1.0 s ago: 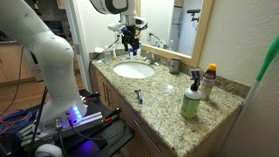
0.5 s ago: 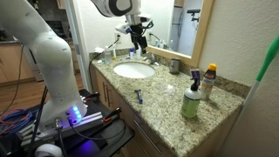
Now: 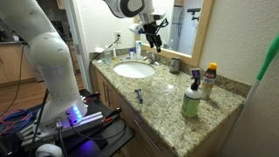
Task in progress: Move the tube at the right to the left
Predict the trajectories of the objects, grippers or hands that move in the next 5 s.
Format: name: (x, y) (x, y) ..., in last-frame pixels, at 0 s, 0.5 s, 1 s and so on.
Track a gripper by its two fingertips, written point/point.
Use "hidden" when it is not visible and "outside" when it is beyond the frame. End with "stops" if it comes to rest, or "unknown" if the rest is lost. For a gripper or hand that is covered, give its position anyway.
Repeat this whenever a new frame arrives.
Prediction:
purple tube with white cap: (196, 78) (196, 78) (196, 78) (196, 78) (196, 78) (196, 78) (198, 78) (194, 68) (180, 46) (162, 35) (145, 31)
gripper: (159, 52)/(153, 48) (173, 58)/(169, 52) (181, 61)/(178, 55) (189, 70)/(191, 63) (190, 73)/(192, 65) (191, 76)/(192, 70) (192, 75)/(192, 73) (195, 65)/(195, 65) (172, 38)/(172, 38) (161, 31)/(161, 31) (138, 21)/(138, 20)

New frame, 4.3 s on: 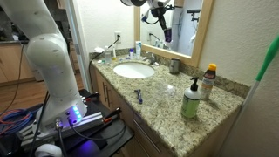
purple tube with white cap: (168, 36) (151, 32) (134, 28) (122, 26) (121, 29) (122, 33) (123, 39) (123, 45) (124, 49) (124, 52) (123, 52)
gripper: (166, 32)/(166, 32) (142, 23)/(142, 23) (136, 21)/(136, 21) (119, 22)/(119, 22) (119, 24)/(119, 24) (123, 32)/(122, 32) (123, 35)/(123, 35) (122, 43)/(122, 43) (123, 45)/(123, 45) (123, 49)/(123, 49) (123, 49)/(122, 48)

